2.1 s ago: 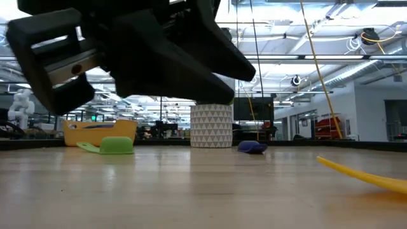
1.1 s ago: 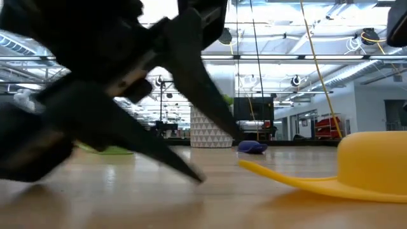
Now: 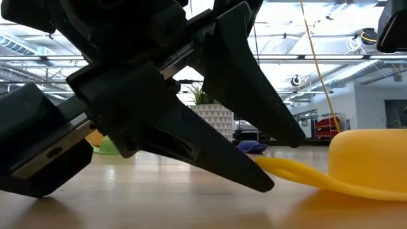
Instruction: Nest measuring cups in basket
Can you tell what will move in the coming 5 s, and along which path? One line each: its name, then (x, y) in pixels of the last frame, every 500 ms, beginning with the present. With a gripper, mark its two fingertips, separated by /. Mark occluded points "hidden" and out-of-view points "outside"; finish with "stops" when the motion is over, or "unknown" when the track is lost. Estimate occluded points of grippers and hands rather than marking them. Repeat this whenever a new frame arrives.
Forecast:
yellow measuring cup: (361, 167) (357, 162) (335, 141) (342, 132) (341, 125) (321, 98) (301, 72) (274, 61) (237, 75) (237, 84) (235, 84)
robot's left gripper: (293, 141)/(263, 182) (286, 160)/(283, 164) (300, 127)/(300, 128) (312, 105)/(312, 105) (317, 94)/(317, 95) (314, 59)/(314, 61) (240, 13)/(240, 13) outside (231, 49)/(222, 67) (238, 91)/(230, 104) (230, 100)/(229, 101)
robot's right gripper: outside outside (390, 71)/(364, 89) (352, 104)/(321, 103) (362, 118)/(329, 116) (313, 114)/(305, 113) (277, 26)/(277, 26) (219, 44)/(219, 44) (201, 54)/(201, 54) (206, 63)/(206, 63) (206, 62)/(206, 63)

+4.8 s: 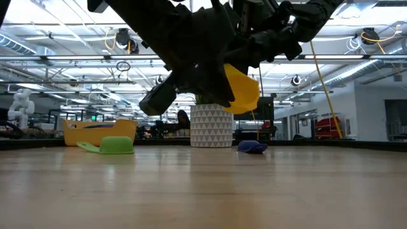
yellow measuring cup: (237, 87) (233, 78) (210, 54) (158, 43) (126, 73) (120, 94) (114, 113) (110, 126) (108, 129) stops
robot's left gripper: (231, 99)/(228, 104) (227, 94)/(227, 95) (208, 54)/(208, 54) (167, 38)/(167, 38) (134, 72)/(134, 73) (124, 98)/(124, 99) (125, 111)/(125, 112) (123, 118)/(123, 120) (127, 111)/(128, 112) (110, 113)/(109, 114) (99, 128)/(90, 135)
robot's right gripper: (206, 64)/(206, 64) (207, 47)/(206, 59) (220, 18)/(220, 41) (246, 13)/(245, 34) (260, 30)/(258, 52) (258, 21)/(255, 43) (258, 22)/(254, 43) (259, 14)/(254, 37) (259, 17)/(255, 39) (253, 32)/(249, 53) (254, 20)/(249, 43)

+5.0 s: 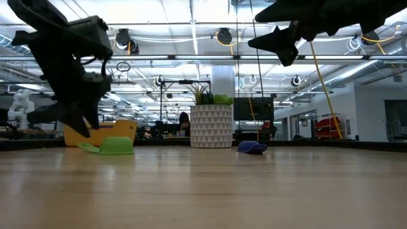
green measuring cup: (112, 146) (116, 147) (117, 148) (117, 148) (124, 147) (150, 106) (172, 72) (182, 52) (186, 44) (192, 52) (202, 57)
robot's left gripper: (99, 128)/(90, 135) (104, 143)/(94, 151) (83, 129)/(72, 135) (77, 138)/(55, 155) (85, 152)/(79, 157) (123, 101)/(123, 101) (150, 48)/(150, 48) (153, 26)/(153, 25) (153, 14)/(152, 10) outside (147, 1)/(141, 21)
robot's right gripper: (254, 20)/(249, 43) (255, 19)/(249, 42) (255, 19)/(249, 42) (255, 13)/(248, 37) (255, 10)/(247, 34) (243, 23)/(238, 38) (208, 43)/(212, 40) (201, 53)/(203, 48) (201, 44)/(201, 44) (206, 64)/(206, 64) (217, 73)/(217, 73)

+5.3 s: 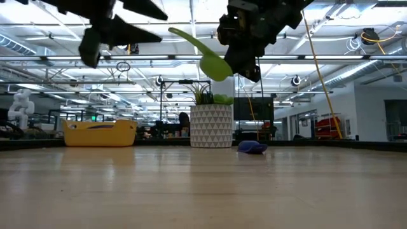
green measuring cup: (209, 59) (211, 57) (210, 56) (201, 35) (191, 7) (196, 7) (190, 5) (184, 3) (182, 16) (180, 30) (179, 35)
robot's left gripper: (166, 18)/(161, 39) (178, 25)/(174, 39) (180, 33)/(180, 34) (171, 7)/(171, 7) outside outside outside outside outside (179, 45)/(170, 56) (177, 50)/(174, 52)
robot's right gripper: (220, 74)/(220, 74) (222, 73)/(222, 73) (221, 72)/(221, 73) (215, 60)/(215, 69) outside/(182, 10) outside/(166, 6) outside outside (165, 7)/(165, 7) (167, 15)/(167, 16) (167, 18)/(167, 18)

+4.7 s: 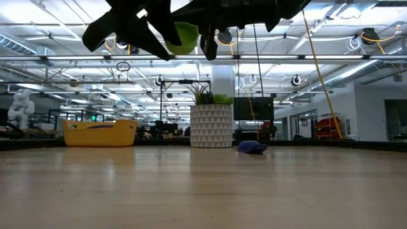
green measuring cup: (179, 36) (179, 35) (174, 39) (151, 58) (129, 78) (114, 96) (111, 111) (108, 127) stops
robot's left gripper: (180, 48)/(170, 60) (176, 50)/(176, 51) (176, 50)/(176, 51) (155, 52)/(155, 52) (127, 65)/(127, 65) (124, 97)/(125, 97) (125, 123)/(125, 123) (127, 120)/(130, 122) (142, 71)/(146, 71) (153, 50)/(156, 49) (156, 47)/(159, 46)
robot's right gripper: (168, 18)/(168, 18) (168, 18)/(168, 18) (168, 14)/(168, 21) (198, 8)/(202, 27) (237, 15)/(237, 33) (251, 25)/(251, 41) (251, 26)/(250, 42) (251, 26)/(250, 42) (248, 90)/(249, 96) (262, 150)/(255, 141) (254, 154)/(252, 149)

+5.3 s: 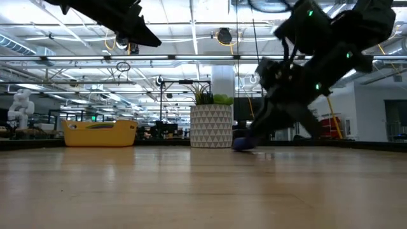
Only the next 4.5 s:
purple measuring cup: (245, 143) (235, 100) (228, 80) (217, 62) (192, 40) (191, 22) (204, 19) (213, 17) (221, 38) (231, 68)
robot's left gripper: (158, 45)/(160, 44) (179, 36)/(179, 34) (218, 57)/(223, 57) (233, 54)/(233, 54) (195, 24)/(196, 24) outside outside outside outside (239, 36)/(236, 45)
robot's right gripper: (250, 138)/(250, 138) (240, 73)/(240, 73) (231, 37)/(231, 37) (231, 34)/(231, 34) (231, 33)/(234, 34) (213, 27)/(221, 33) (205, 31)/(211, 37) (210, 33)/(210, 33) (229, 56)/(229, 56) (235, 87)/(235, 88)

